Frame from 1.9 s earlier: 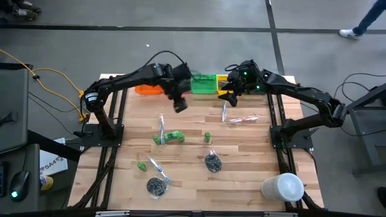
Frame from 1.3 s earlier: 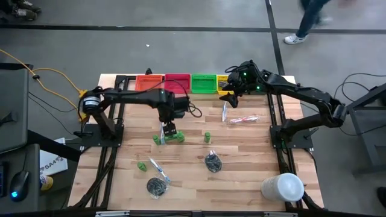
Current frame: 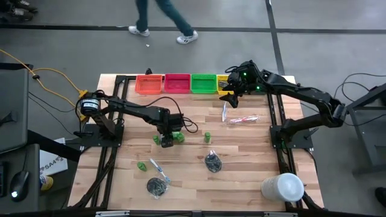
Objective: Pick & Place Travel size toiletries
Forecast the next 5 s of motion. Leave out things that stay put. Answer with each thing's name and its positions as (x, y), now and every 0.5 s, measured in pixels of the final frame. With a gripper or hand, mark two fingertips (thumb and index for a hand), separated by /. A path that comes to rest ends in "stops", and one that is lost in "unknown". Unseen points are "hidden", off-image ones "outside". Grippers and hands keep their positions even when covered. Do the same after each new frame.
small green bottle: (173, 136) (174, 135) (181, 105) (192, 77) (195, 70) (194, 71) (194, 72) (195, 72) (196, 72) (209, 67) (211, 69)
hand on the left: outside outside outside outside (166, 215)/(162, 211) (165, 215)/(161, 209) (166, 215)/(162, 210) (166, 215)/(162, 210) (163, 214)/(159, 208) (154, 213)/(149, 207) (145, 211)/(140, 204)
robot's left gripper: (170, 132)/(171, 140) (171, 134)/(171, 138) (181, 105)/(182, 109) (191, 76)/(193, 80) (194, 66)/(196, 71) (193, 67)/(195, 72) (194, 69)/(195, 74) (194, 69)/(195, 74) (193, 66)/(195, 75) (183, 59)/(187, 69) (171, 48)/(178, 57)
robot's right gripper: (219, 98)/(222, 91) (219, 98)/(222, 91) (219, 97)/(220, 90) (208, 75)/(212, 74) (206, 67)/(211, 65) (198, 69)/(205, 67) (194, 73)/(200, 70) (195, 72)/(198, 70) (196, 72)/(198, 71) (209, 67)/(211, 66) (209, 64)/(212, 63)

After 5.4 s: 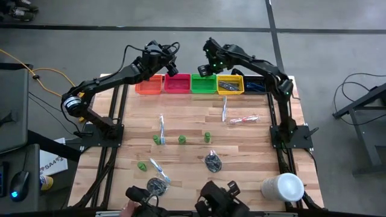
small green bottle: (211, 72) (212, 77) stops
robot's left gripper: (168, 47)/(175, 56) (168, 48)/(176, 58) (168, 49)/(175, 59) (168, 49)/(175, 59) (168, 49)/(175, 59) (166, 49)/(173, 58) (159, 60)/(167, 68) (159, 79)/(167, 88) (153, 94)/(158, 104) (144, 100)/(149, 110) (143, 101)/(147, 111)
robot's right gripper: (208, 74)/(211, 73) (211, 78)/(214, 77) (211, 79)/(215, 78) (213, 78)/(218, 77) (211, 78)/(218, 76) (213, 72)/(220, 71) (211, 82)/(218, 79) (201, 109)/(207, 104) (207, 126)/(215, 123) (203, 135)/(214, 132) (205, 137)/(214, 133)

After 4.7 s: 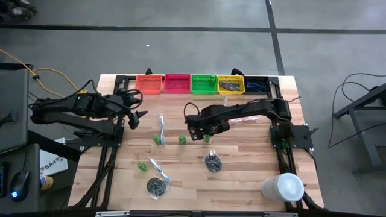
robot's left gripper: (143, 101)/(148, 111) (143, 102)/(147, 112) (143, 102)/(147, 112) (142, 101)/(147, 111) (141, 98)/(147, 107) (138, 95)/(146, 102) stops
robot's right gripper: (203, 136)/(213, 132) (205, 137)/(212, 134) (207, 138)/(210, 136) (208, 117)/(211, 115) (213, 88)/(215, 86) (211, 83)/(213, 81) (212, 86)/(214, 84) (212, 89)/(213, 86) (213, 92)/(214, 87) (214, 89)/(216, 83) (212, 86)/(215, 80)

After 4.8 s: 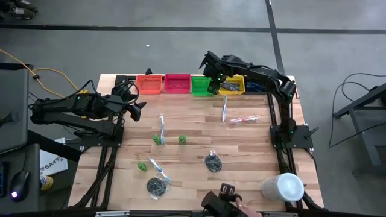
robot's left gripper: (139, 95)/(146, 102) (139, 95)/(146, 102) (139, 96)/(146, 103) (145, 105)/(151, 113) (164, 121)/(168, 130) (173, 128)/(177, 137) (177, 128)/(180, 137) (171, 132)/(173, 142) (165, 138)/(166, 149) (173, 137)/(174, 148) (173, 137)/(175, 148)
robot's right gripper: (213, 86)/(215, 80) (213, 85)/(217, 80) (214, 80)/(219, 76) (214, 96)/(220, 92) (214, 119)/(221, 115) (222, 125)/(229, 121) (223, 135)/(227, 131) (227, 139)/(229, 135) stops

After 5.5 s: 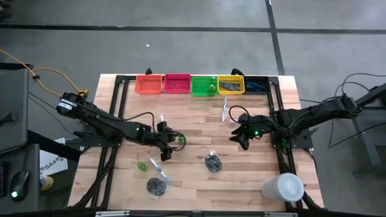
robot's left gripper: (177, 137)/(178, 148) (165, 131)/(168, 143) (145, 134)/(150, 144) (146, 137)/(151, 146) (149, 134)/(155, 143) (151, 137)/(155, 147) (152, 137)/(156, 146) (153, 137)/(157, 147) (154, 136)/(158, 145) (156, 133)/(160, 145) (157, 130)/(162, 142)

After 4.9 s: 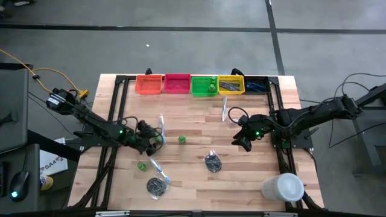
small green bottle: (159, 139) (159, 139) (159, 138) (160, 138) (164, 135) (169, 132) (174, 129) stops
robot's left gripper: (157, 131)/(162, 143) (157, 130)/(162, 142) (159, 132)/(164, 142) (160, 134)/(163, 140) (170, 133)/(172, 140) (179, 124)/(181, 131) (181, 127)/(182, 134) (181, 127)/(182, 134) (181, 129)/(182, 136) stops
robot's right gripper: (231, 144)/(233, 139) (231, 143)/(233, 138) (230, 141)/(232, 136) (230, 141)/(232, 136) (222, 136)/(223, 131) (201, 124)/(201, 117) (180, 125)/(179, 118) (176, 128)/(175, 119) (172, 134)/(170, 121) (171, 134)/(169, 124) (172, 135)/(171, 128)

